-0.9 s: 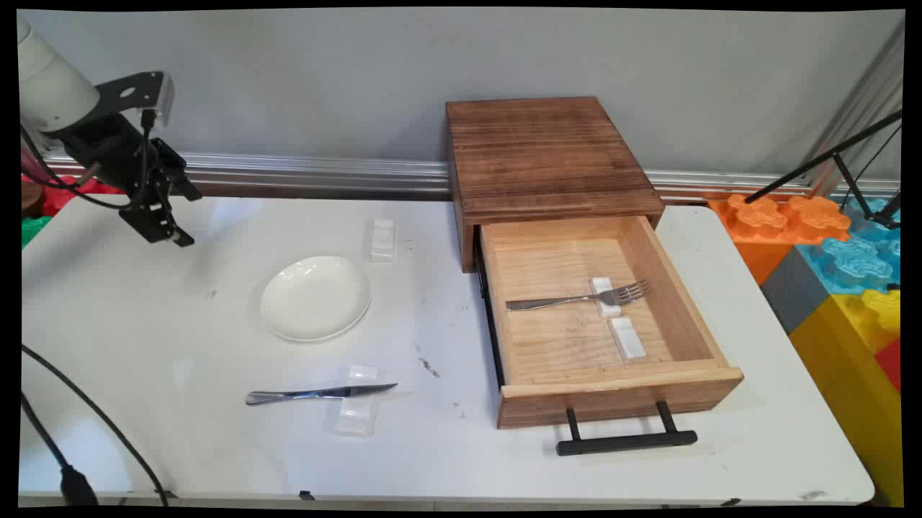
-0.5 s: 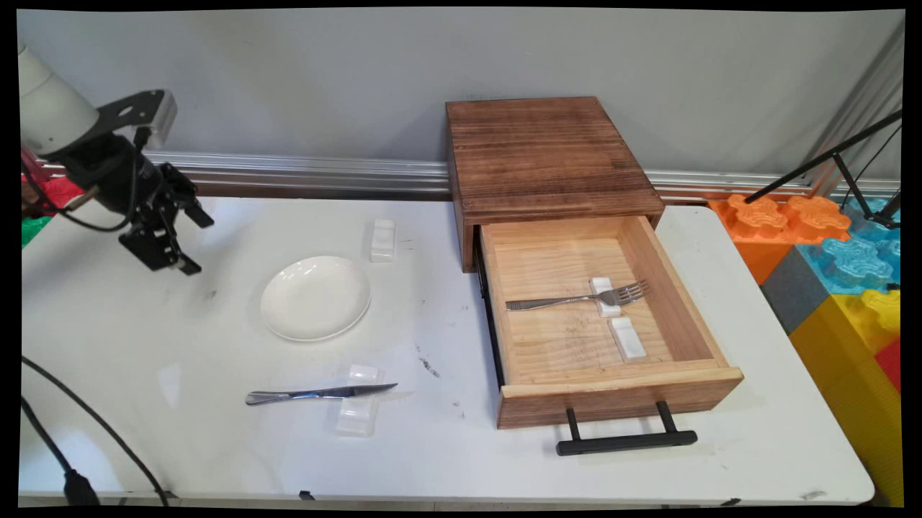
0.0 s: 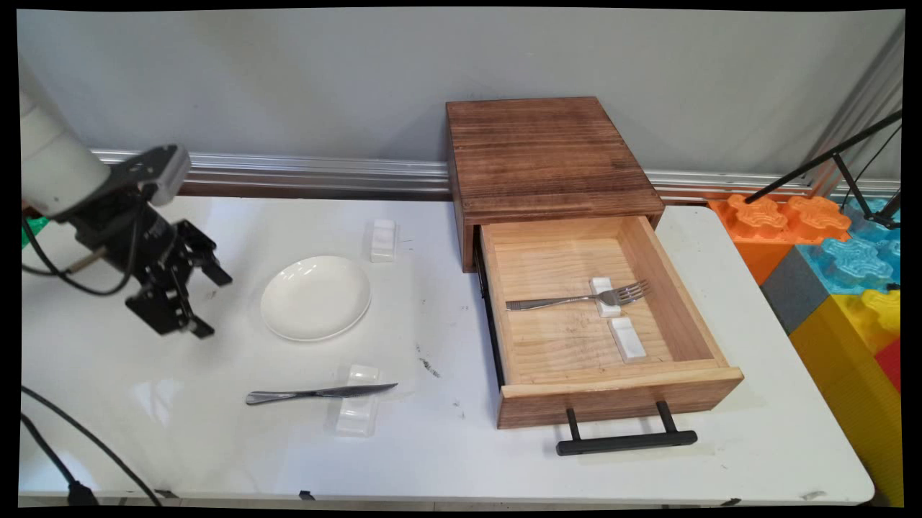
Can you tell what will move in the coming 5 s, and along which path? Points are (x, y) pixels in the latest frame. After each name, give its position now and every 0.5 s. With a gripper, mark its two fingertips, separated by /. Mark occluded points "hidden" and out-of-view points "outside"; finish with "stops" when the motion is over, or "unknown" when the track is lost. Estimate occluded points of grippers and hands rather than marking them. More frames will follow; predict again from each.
silver table knife: (321, 393) (321, 393) (321, 393) (321, 393) (321, 393) (321, 393) (320, 392) (318, 389) (328, 375) (361, 350) (393, 324)
black robot gripper: (209, 332)/(226, 281) (246, 366)/(263, 312) (281, 396)/(298, 341) (301, 408)/(317, 352) (306, 417)/(322, 360) (311, 416)/(324, 366) (315, 405)/(321, 381) (314, 396)/(317, 385) (324, 383)/(327, 371) (357, 358)/(359, 346) (389, 334)/(391, 321)

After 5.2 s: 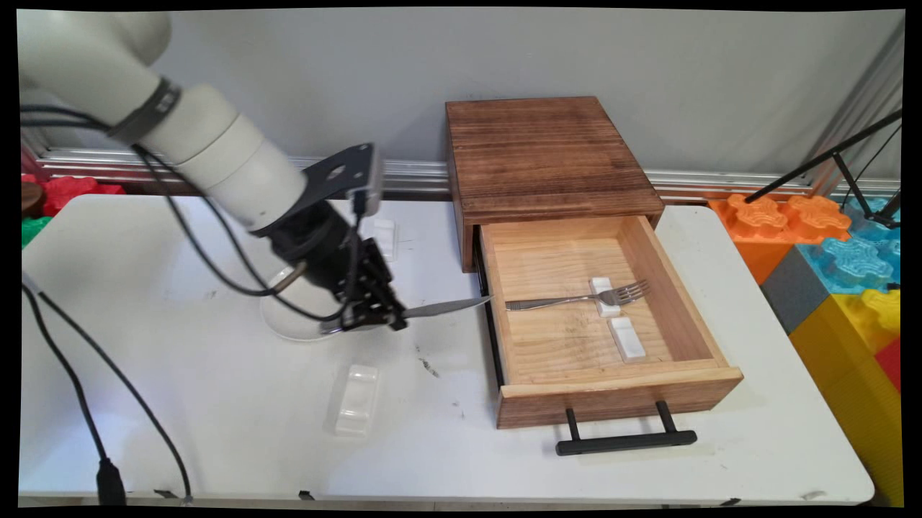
silver table knife: (406, 314) (486, 300) (563, 294) (584, 302) (597, 312) (610, 322) (604, 331) (602, 337) (602, 342) stops
black robot gripper: (402, 324)/(403, 311) (480, 310)/(479, 296) (559, 306)/(556, 291) (581, 313)/(578, 299) (594, 322)/(591, 309) (607, 332)/(604, 319) (603, 340)/(600, 328) (600, 345)/(597, 334) (600, 350)/(597, 339) stops

